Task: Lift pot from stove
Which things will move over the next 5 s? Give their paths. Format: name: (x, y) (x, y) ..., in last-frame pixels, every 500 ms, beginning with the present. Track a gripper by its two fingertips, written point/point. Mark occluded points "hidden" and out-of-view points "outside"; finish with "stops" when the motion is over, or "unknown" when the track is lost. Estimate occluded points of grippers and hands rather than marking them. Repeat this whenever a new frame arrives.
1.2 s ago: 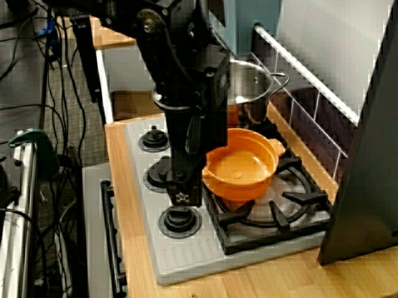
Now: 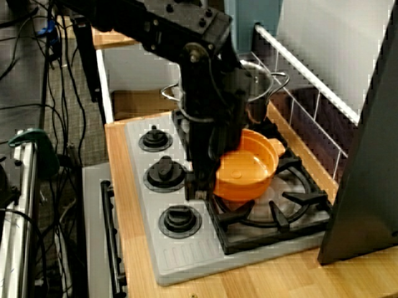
orange plastic pot: (238, 164) (238, 164) (238, 164) (238, 164) (238, 164) (238, 164) (233, 168) (224, 171) (220, 149) (224, 98) (222, 71)
black robot gripper: (199, 197)/(188, 160) (195, 156)/(180, 127) (202, 150)/(182, 124) (216, 150)/(191, 126) (221, 147)/(196, 124) (225, 166)/(200, 142) (217, 162)/(205, 150) (206, 159)/(202, 151) (202, 135)/(199, 129) (206, 90)/(203, 84) (206, 65)/(202, 59)

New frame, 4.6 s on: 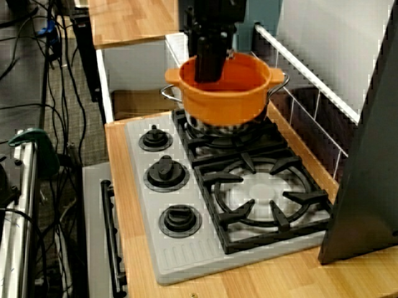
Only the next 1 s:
orange plastic pot: (225, 88) (222, 66) (215, 39)
black robot gripper: (207, 81)/(204, 74) (205, 61)/(202, 55) (199, 34)/(197, 29)

